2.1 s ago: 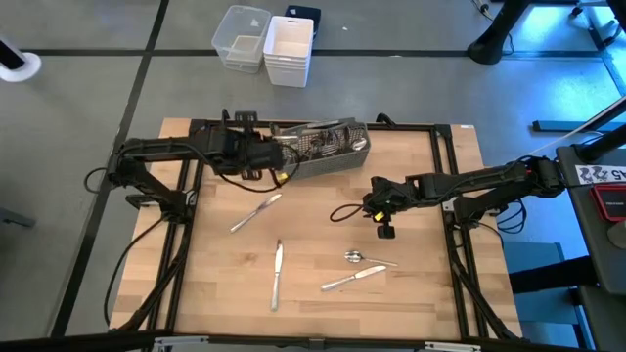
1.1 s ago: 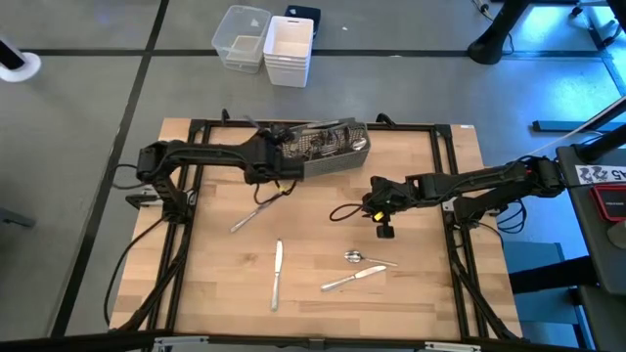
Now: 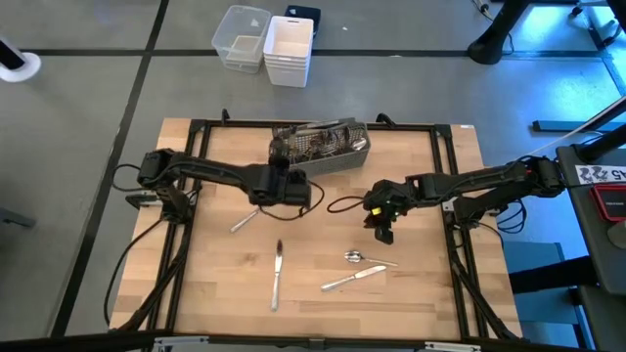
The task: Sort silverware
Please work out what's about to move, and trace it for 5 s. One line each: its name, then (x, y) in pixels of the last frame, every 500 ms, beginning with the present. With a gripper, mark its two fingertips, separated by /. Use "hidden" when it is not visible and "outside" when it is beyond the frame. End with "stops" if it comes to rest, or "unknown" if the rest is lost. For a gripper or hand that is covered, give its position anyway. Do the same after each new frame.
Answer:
silver spoon: (369, 259) (369, 259) (369, 259) (369, 259) (368, 258) (368, 257) (356, 248) (344, 208) (338, 156) (337, 136) (333, 139)
robot's left gripper: (283, 155)/(282, 157) (285, 205)/(285, 207) (287, 234)/(287, 235) (286, 247)/(286, 248) (288, 246)/(288, 247) (288, 245)/(288, 247) (289, 241)/(290, 242) (289, 238)/(290, 239) (290, 233)/(291, 234) stops
robot's right gripper: (365, 227)/(365, 222) (372, 250)/(372, 245) (366, 263)/(367, 252) (362, 258)/(364, 246) (361, 257)/(362, 244) (361, 253)/(363, 241) (350, 246)/(350, 245) (334, 211)/(334, 210) (335, 147)/(335, 147) (337, 124)/(337, 124) (330, 134)/(331, 133)

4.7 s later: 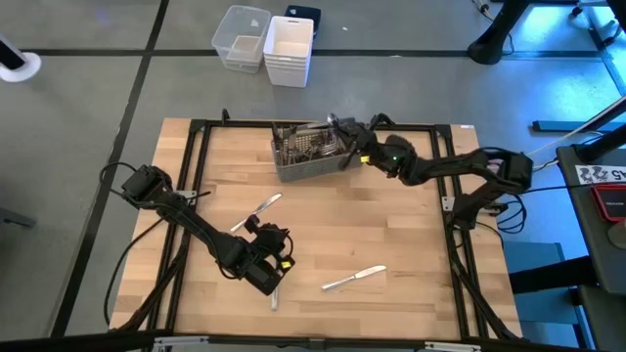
robot's left gripper: (289, 230)/(290, 231) (289, 229)/(289, 230) (288, 229)/(289, 230) (288, 229)/(289, 230) (288, 229)/(289, 230) (294, 230)/(295, 231) (322, 244)/(323, 245) (335, 260)/(335, 261) (336, 263)/(337, 264) stops
robot's right gripper: (335, 128)/(335, 128) (331, 136)/(331, 135) (330, 140)/(333, 136) (338, 129)/(346, 122) (338, 135)/(345, 127) (356, 165)/(357, 154) (375, 252)/(369, 241) (370, 274)/(367, 262) (370, 273)/(366, 263) (361, 263)/(361, 262) (354, 261)/(354, 261)

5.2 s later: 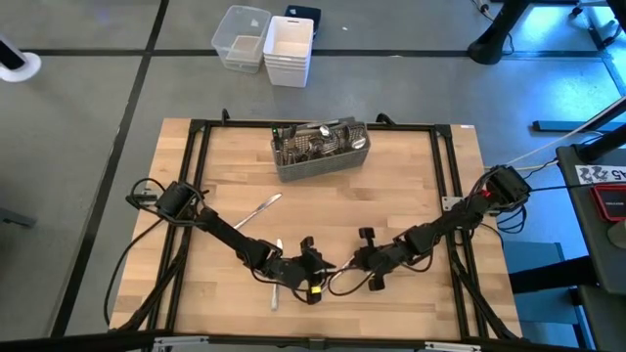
silver table knife: (346, 267) (345, 268) (343, 270) (340, 269) (335, 267) (331, 264) stops
robot's left gripper: (336, 268)/(337, 272) (342, 271)/(343, 281) (336, 274)/(336, 283) (327, 273)/(327, 282) (321, 269)/(321, 278) (319, 270)/(319, 278) (319, 268)/(320, 277) (320, 265)/(321, 274) (326, 258)/(328, 267) (325, 263)/(326, 269) (325, 265)/(326, 267)
robot's right gripper: (351, 261)/(351, 261) (347, 262)/(347, 261) (353, 258)/(353, 257) (353, 258)/(353, 258) (352, 263)/(352, 262) (346, 256)/(343, 244) (348, 259)/(345, 249) (350, 259)/(349, 255) (347, 257)/(347, 257) (346, 257)/(346, 256) (348, 249)/(348, 249)

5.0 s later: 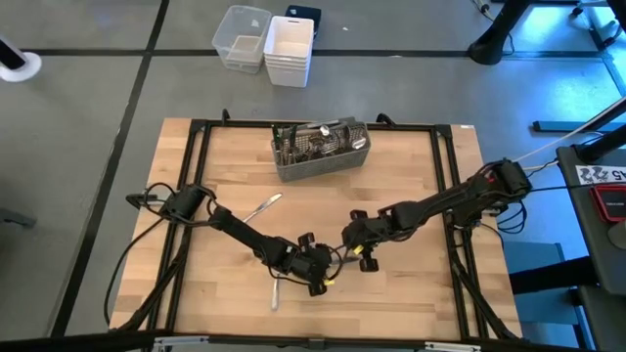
silver table knife: (330, 262) (331, 261) (335, 253) (335, 236) (319, 175) (290, 131) (289, 128) (296, 136) (298, 142) (296, 152) (295, 154)
robot's left gripper: (325, 265)/(326, 267) (333, 260)/(334, 263) (339, 250)/(340, 253) (338, 234)/(339, 236) (316, 179)/(317, 180) (286, 136)/(288, 137) (287, 129)/(289, 131) (296, 137)/(298, 139) (299, 144)/(301, 146) (297, 146)/(303, 152) (297, 149)/(303, 156)
robot's right gripper: (348, 249)/(348, 249) (356, 248)/(356, 248) (360, 258)/(360, 257) (370, 245)/(370, 244) (376, 234)/(376, 234) (376, 231)/(376, 230) stops

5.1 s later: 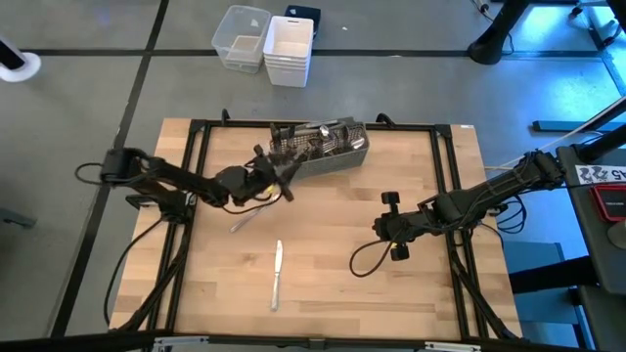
robot's left gripper: (298, 152)/(303, 160) (293, 220)/(294, 226) (286, 268)/(287, 273) (277, 288)/(280, 289) (279, 283)/(283, 285) (277, 275)/(280, 276) (277, 273)/(283, 276) (272, 279)/(280, 282) (274, 276)/(281, 278) (275, 275)/(282, 276) (272, 269)/(279, 270)

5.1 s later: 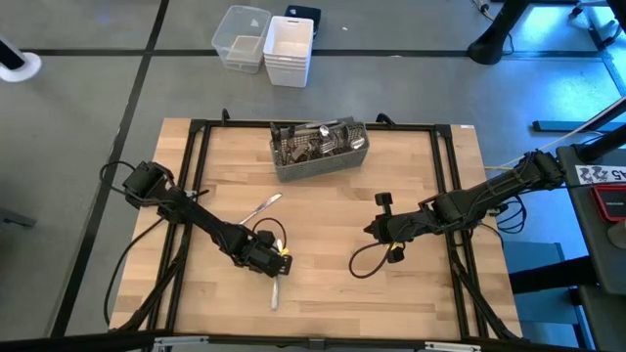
robot's left gripper: (271, 267)/(278, 268) (276, 257)/(283, 259) (281, 257)/(288, 259) (282, 259)/(288, 261) (282, 239)/(288, 242) (287, 215)/(293, 218) (282, 244)/(288, 248) (283, 277)/(289, 281) (278, 278)/(284, 283) (274, 275)/(280, 279) (282, 277)/(288, 281)

